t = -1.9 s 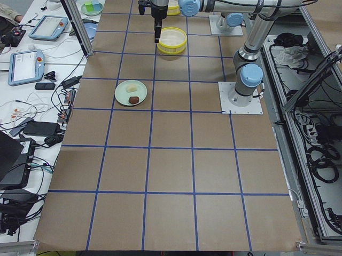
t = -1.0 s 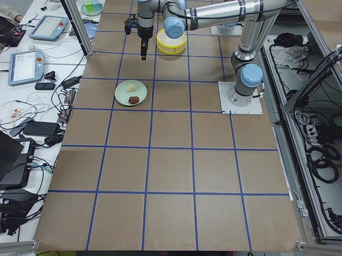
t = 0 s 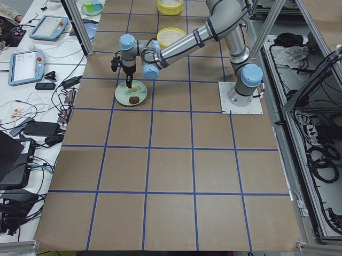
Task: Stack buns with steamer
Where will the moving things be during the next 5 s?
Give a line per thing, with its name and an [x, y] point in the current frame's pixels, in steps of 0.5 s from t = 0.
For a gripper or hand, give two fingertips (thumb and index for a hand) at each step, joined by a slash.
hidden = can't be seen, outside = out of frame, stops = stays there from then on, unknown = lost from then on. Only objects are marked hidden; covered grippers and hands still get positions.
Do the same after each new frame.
pale yellow bun: [131, 88] [132, 82] [132, 75] [143, 52] [155, 36] [165, 38] [174, 39] [173, 39] [172, 39] hidden hidden
yellow steamer tier: [170, 5] [169, 5] [169, 4] hidden hidden hidden hidden hidden hidden hidden [170, 26]
robot's left gripper: [130, 88]/[132, 78] [132, 90]/[133, 85] [132, 80]/[132, 79] [142, 50]/[142, 49] [164, 31]/[164, 30] [178, 39]/[177, 38] [177, 41]/[175, 36] [172, 43]/[170, 33] [163, 47]/[161, 37] [144, 62]/[145, 51] [133, 85]/[137, 75]
robot's right gripper: outside outside outside outside outside outside outside outside outside [172, 8]/[172, 7] [173, 20]/[173, 19]

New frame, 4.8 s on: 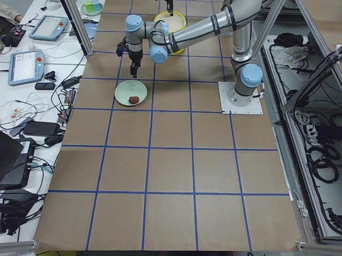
brown bun: [134, 100] [134, 100] [134, 97] [137, 88] [139, 80] [146, 63] [163, 34] [176, 27] [180, 28] stops
yellow steamer tier: [170, 25] [171, 28] [171, 31] stops
person's hand: [22, 17]/[20, 21] [22, 17]/[20, 21] [22, 17]/[20, 21] [22, 17]/[20, 21] [22, 17]/[20, 21] [22, 17]/[20, 21] [20, 16]/[20, 21] [11, 12]/[16, 18] [47, 14]/[54, 19] [63, 16]/[69, 21] [64, 18]/[70, 23]
robot's left gripper: [135, 78]/[139, 67] [132, 94]/[136, 85] [132, 100]/[136, 93] [134, 100]/[134, 99] [134, 93]/[135, 92] [145, 63]/[145, 62] [164, 32]/[164, 32] [177, 25]/[177, 24] [176, 29]/[173, 21] [162, 37]/[161, 28] [153, 40]/[154, 31]
robot's right gripper: [173, 17]/[173, 16] [173, 23]/[173, 22] [173, 23]/[173, 23] [173, 25]/[173, 24] [173, 26]/[173, 24] [167, 18]/[167, 11] outside outside stops

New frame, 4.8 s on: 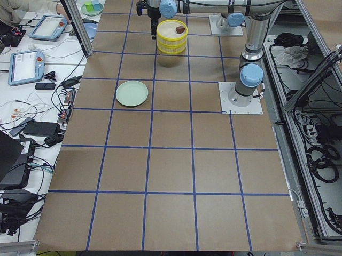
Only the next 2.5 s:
person's hand: [64, 18]/[69, 23] [65, 19]/[70, 24] [65, 20]/[71, 26] [65, 20]/[71, 26] [63, 19]/[69, 24] [50, 14]/[58, 13]
robot's left gripper: [154, 40]/[155, 31] [155, 41]/[156, 31] [159, 38]/[160, 28] [162, 38]/[162, 28] stops

